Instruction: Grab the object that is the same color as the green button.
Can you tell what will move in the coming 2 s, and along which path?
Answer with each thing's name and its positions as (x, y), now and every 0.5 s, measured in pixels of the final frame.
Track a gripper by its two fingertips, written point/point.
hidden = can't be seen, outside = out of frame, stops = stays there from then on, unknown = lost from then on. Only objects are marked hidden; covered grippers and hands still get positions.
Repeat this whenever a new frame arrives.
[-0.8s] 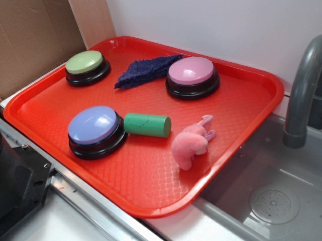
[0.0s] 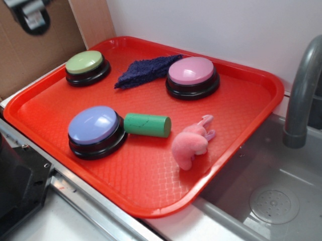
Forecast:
green cylinder: (147, 125) (147, 125) (147, 125) (147, 126) (142, 116)
robot's right gripper: (31, 16)/(47, 32) (105, 55)/(103, 80) (156, 98)/(144, 126) (160, 120)/(151, 143) (153, 110)/(148, 131)

